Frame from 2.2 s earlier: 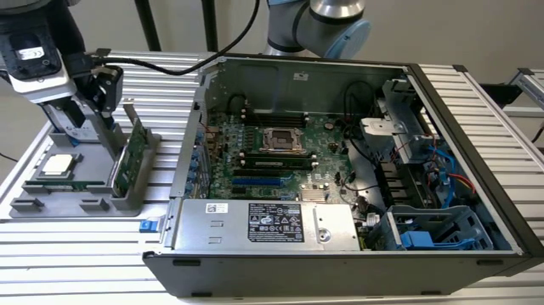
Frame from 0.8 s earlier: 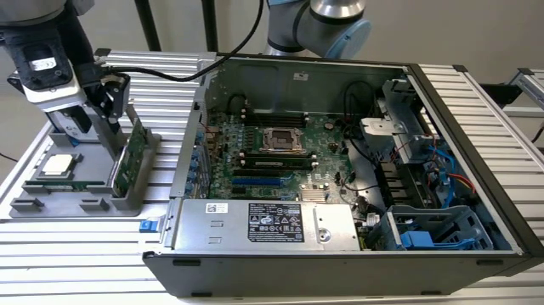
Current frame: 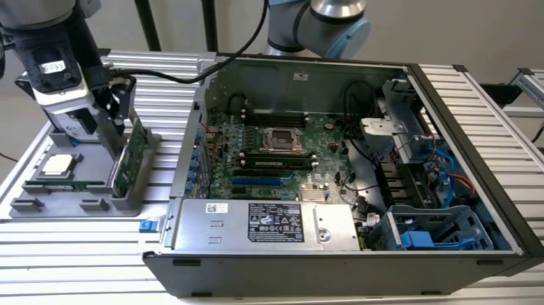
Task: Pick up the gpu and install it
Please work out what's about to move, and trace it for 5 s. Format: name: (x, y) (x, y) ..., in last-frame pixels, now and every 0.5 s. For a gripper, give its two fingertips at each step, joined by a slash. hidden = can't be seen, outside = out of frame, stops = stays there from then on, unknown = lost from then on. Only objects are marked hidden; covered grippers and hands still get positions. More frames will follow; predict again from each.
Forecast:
robot gripper: (92, 133)/(122, 133) (95, 135)/(124, 134) (97, 136)/(127, 136) (100, 138)/(129, 137) (102, 139)/(131, 139) (103, 141)/(132, 140) (104, 142)/(132, 141) (105, 143)/(133, 142) stops

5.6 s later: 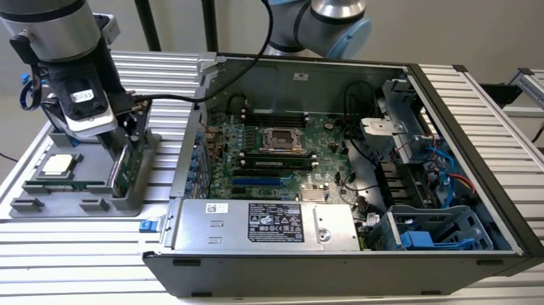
robot gripper: (107, 148)/(135, 147) (107, 149)/(135, 148) (106, 150)/(134, 150) (106, 151)/(134, 151) (104, 152)/(132, 151) (101, 152)/(129, 151) (99, 152)/(127, 151) (99, 152)/(127, 152) (100, 155)/(128, 155) (102, 157)/(130, 157) (105, 158)/(132, 158)

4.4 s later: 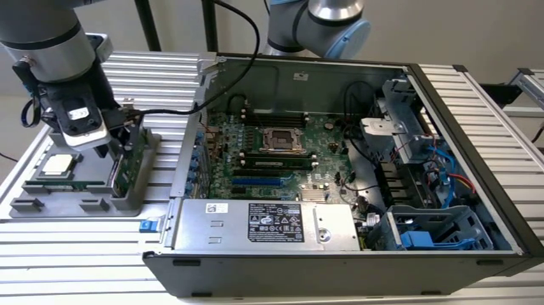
robot gripper: (102, 157)/(129, 157) (104, 158)/(131, 158) (106, 160)/(133, 160) (107, 162)/(134, 161) (108, 163)/(134, 162) (108, 163)/(135, 163) (109, 164)/(135, 164) (110, 165)/(134, 164) (113, 165)/(131, 164) stops

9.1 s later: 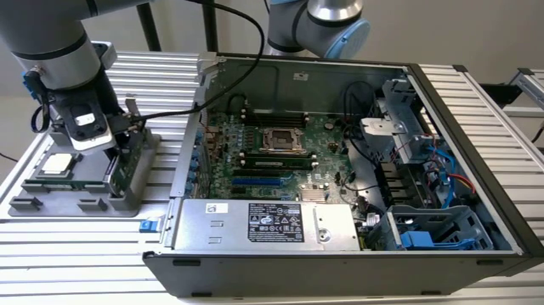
green graphics card: (127, 153) (126, 152) (126, 151) (125, 150) (125, 149) (124, 148) (123, 147) (123, 145) stops
robot gripper: (116, 160)/(124, 159) (116, 159)/(124, 158) (115, 158)/(123, 157) (115, 157)/(123, 156) (114, 156)/(122, 155) (113, 155)/(122, 154) (112, 153)/(121, 152) (112, 151)/(120, 151) (111, 150)/(119, 149) stops

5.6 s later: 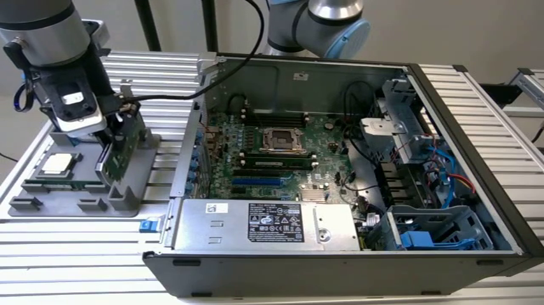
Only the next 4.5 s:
green graphics card: (121, 141) (120, 139) (119, 137) (118, 135) (117, 133) (116, 131) stops
robot gripper: (109, 147)/(117, 146) (108, 144)/(116, 144) (107, 142)/(115, 141) (106, 140)/(114, 139) (105, 138)/(113, 137) (104, 136)/(113, 136) stops

